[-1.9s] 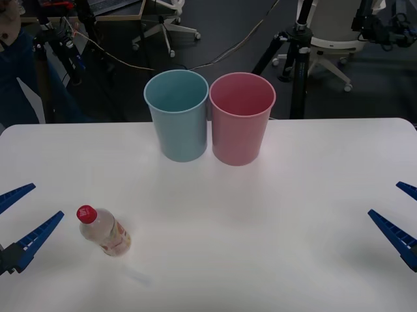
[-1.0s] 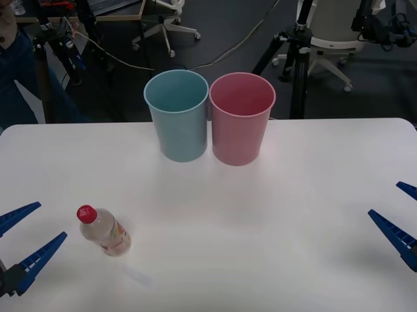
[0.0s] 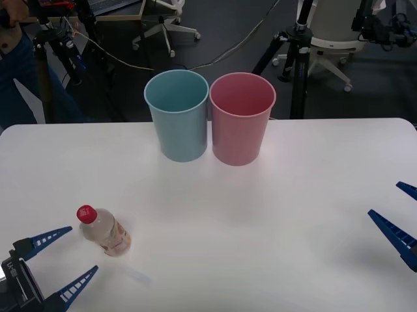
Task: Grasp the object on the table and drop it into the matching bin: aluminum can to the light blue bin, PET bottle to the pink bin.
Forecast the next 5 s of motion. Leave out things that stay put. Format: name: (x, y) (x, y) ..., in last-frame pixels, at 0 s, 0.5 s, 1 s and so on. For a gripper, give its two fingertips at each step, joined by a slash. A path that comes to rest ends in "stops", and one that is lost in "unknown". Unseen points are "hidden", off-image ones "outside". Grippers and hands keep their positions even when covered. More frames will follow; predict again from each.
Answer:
clear plastic bottle with red cap: (106, 231) (106, 231) (106, 231) (108, 227) (110, 223) (109, 220) (102, 218) (83, 216) (86, 187) (90, 157) (101, 118)
robot's left gripper: (96, 266)/(72, 230) (101, 255)/(78, 221) (119, 243)/(97, 211) (132, 230)/(113, 204) (125, 219)/(120, 212) (122, 216)/(117, 210) (114, 215)/(109, 208) (98, 213)/(93, 206) (99, 192)/(93, 184) (108, 165)/(102, 157) (116, 121)/(110, 113)

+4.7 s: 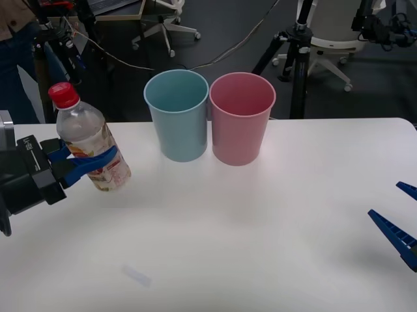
clear plastic bottle with red cap: (93, 142) (109, 96) (142, 66) (185, 44) (223, 28) (244, 34) (256, 41) (256, 49) (246, 79) (237, 110) (237, 120)
robot's left gripper: (112, 147)/(106, 140) (120, 101)/(114, 93) (170, 63)/(163, 55) (210, 29)/(204, 23) (240, 23)/(233, 17) (260, 31)/(253, 26) (272, 42)/(265, 37) (272, 41)/(265, 36) (283, 42)/(251, 24) (284, 40)/(250, 22) (284, 38)/(251, 20)

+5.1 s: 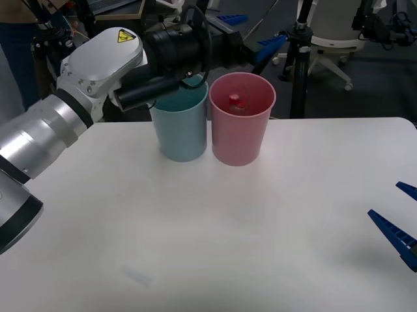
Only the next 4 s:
robot's left gripper: (282, 36)/(249, 18) (260, 25)/(231, 7) (223, 17)/(198, 0) (166, 41)/(145, 17) (119, 64)/(97, 39) (84, 96)/(62, 68) (80, 139)/(55, 108) (90, 168)/(59, 140) (94, 201)/(60, 174)

